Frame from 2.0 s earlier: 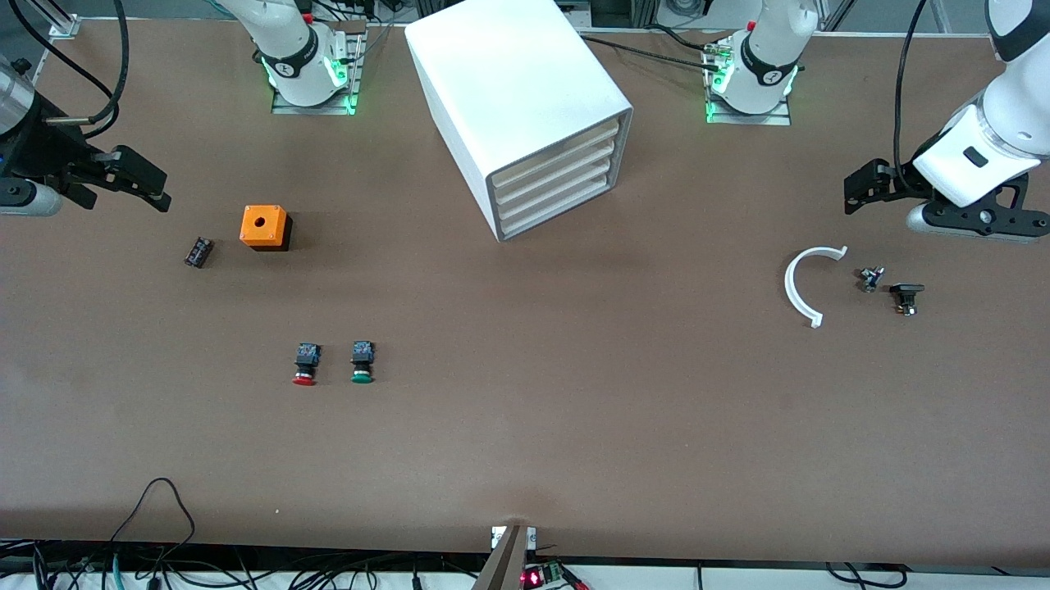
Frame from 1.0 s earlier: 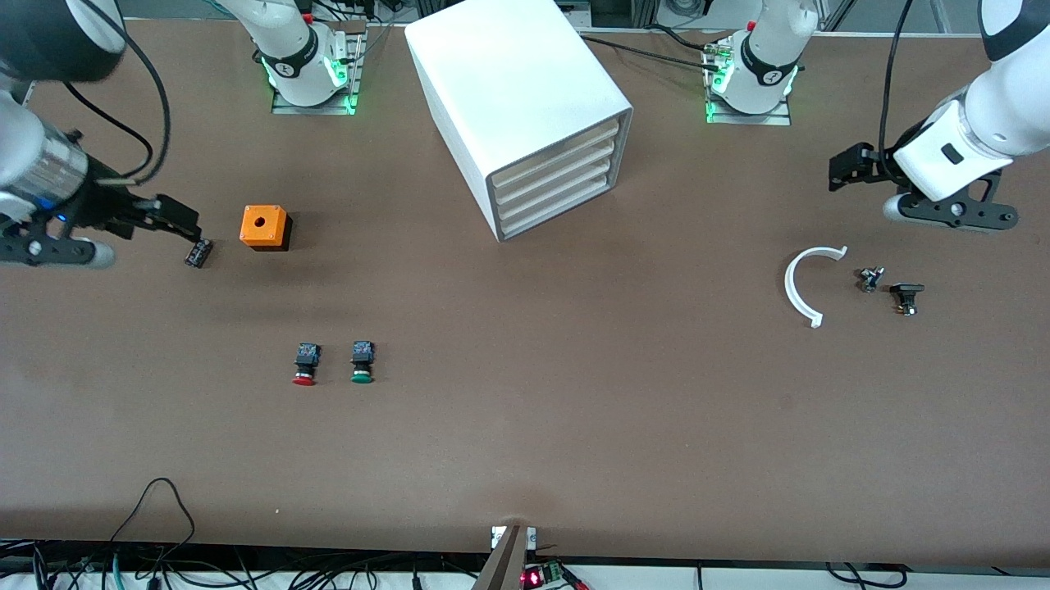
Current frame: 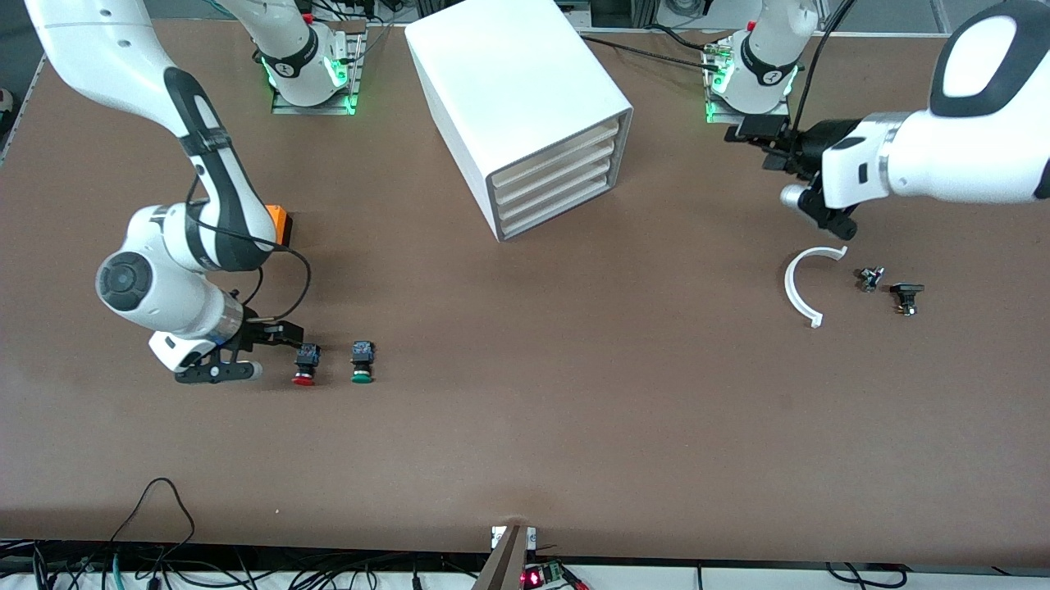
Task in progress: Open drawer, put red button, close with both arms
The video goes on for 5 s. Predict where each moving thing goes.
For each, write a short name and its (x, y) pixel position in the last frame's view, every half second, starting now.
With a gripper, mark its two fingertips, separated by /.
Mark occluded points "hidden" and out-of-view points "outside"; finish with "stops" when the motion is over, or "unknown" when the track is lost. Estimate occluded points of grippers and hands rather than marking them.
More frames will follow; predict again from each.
red push button: (307, 364) (307, 364) (307, 364) (308, 364) (305, 364) (306, 355) (330, 337) (386, 312) (460, 280) (526, 252) (561, 245)
white cabinet drawer: (533, 133) (533, 133) (533, 133) (533, 133) (533, 133) (533, 133) (536, 139) (547, 160) (563, 184) (576, 203) (576, 203)
robot's left gripper: (726, 136)/(760, 162) (680, 176)/(698, 206) (620, 178)/(636, 208) (597, 176)/(607, 203) (581, 157)/(587, 177) (577, 157)/(579, 164) (578, 160)/(580, 165) (599, 191)/(600, 195) (624, 228)/(625, 232) (628, 231)/(632, 243) (667, 223)/(683, 247)
robot's right gripper: (251, 347)/(296, 344) (274, 355)/(317, 351) (289, 357)/(322, 354) (299, 358)/(317, 356) (300, 357)/(318, 357) (293, 344)/(313, 347) (322, 321)/(343, 328) (385, 293)/(405, 304) (457, 268)/(474, 283) (536, 233)/(551, 249) (580, 217)/(592, 233)

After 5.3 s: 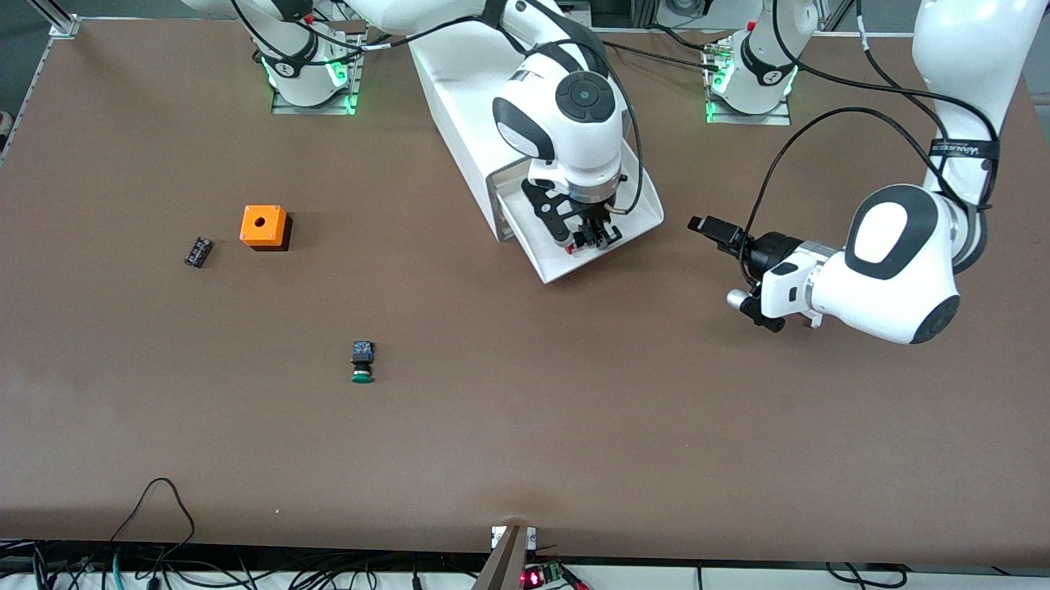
red push button: (584, 239) (584, 243) (584, 243) (584, 243) (584, 243) (584, 243) (584, 243) (575, 230) (562, 212) (549, 192) (541, 178)
white cabinet drawer: (576, 203) (576, 203) (576, 203) (576, 203) (576, 203) (576, 203) (576, 203) (567, 191) (555, 172) (543, 151) (535, 137)
robot's left gripper: (691, 223)/(718, 243) (714, 226)/(757, 242) (748, 235)/(804, 254) (748, 271)/(808, 279) (675, 295)/(726, 287) (610, 300)/(652, 288) (592, 278)/(635, 265) (581, 262)/(623, 250) (570, 240)/(611, 228) (555, 216)/(596, 204) (545, 199)/(585, 186)
robot's right gripper: (588, 226)/(599, 242) (583, 220)/(604, 253) (541, 256)/(573, 291) (467, 301)/(509, 326) (375, 330)/(421, 346) (291, 342)/(339, 351) (224, 337)/(275, 341) (164, 290)/(220, 294) (130, 241)/(191, 244) (103, 231)/(168, 235) (99, 230)/(165, 234)

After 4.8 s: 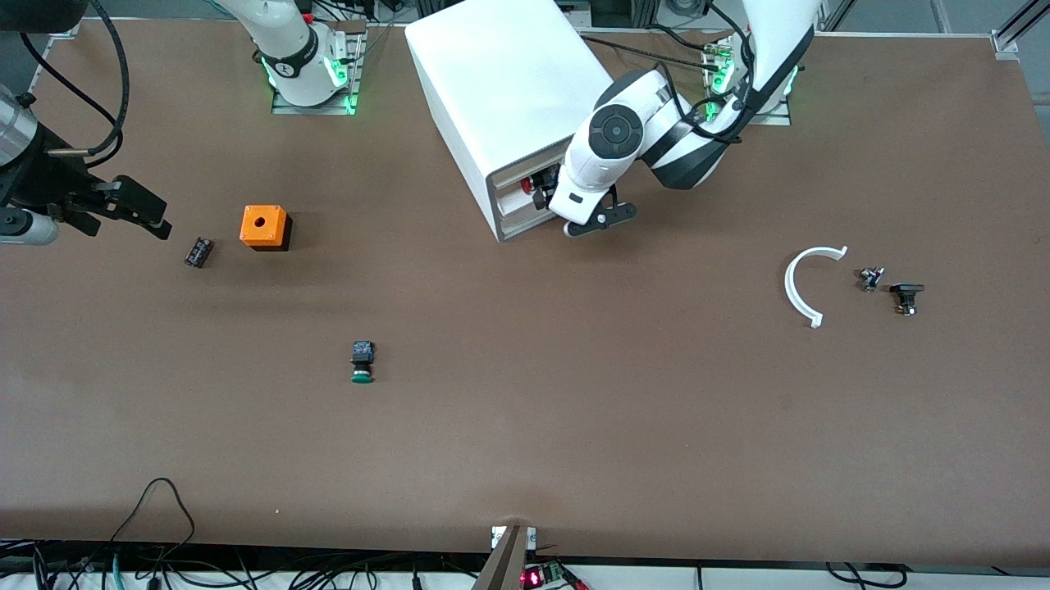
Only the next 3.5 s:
robot's left gripper: (546, 204)/(587, 190) (541, 194)/(581, 180) (541, 194)/(581, 181) (568, 214)/(613, 201) (631, 231)/(684, 223) (713, 238)/(772, 241) (822, 237)/(886, 251) (861, 218)/(925, 230)

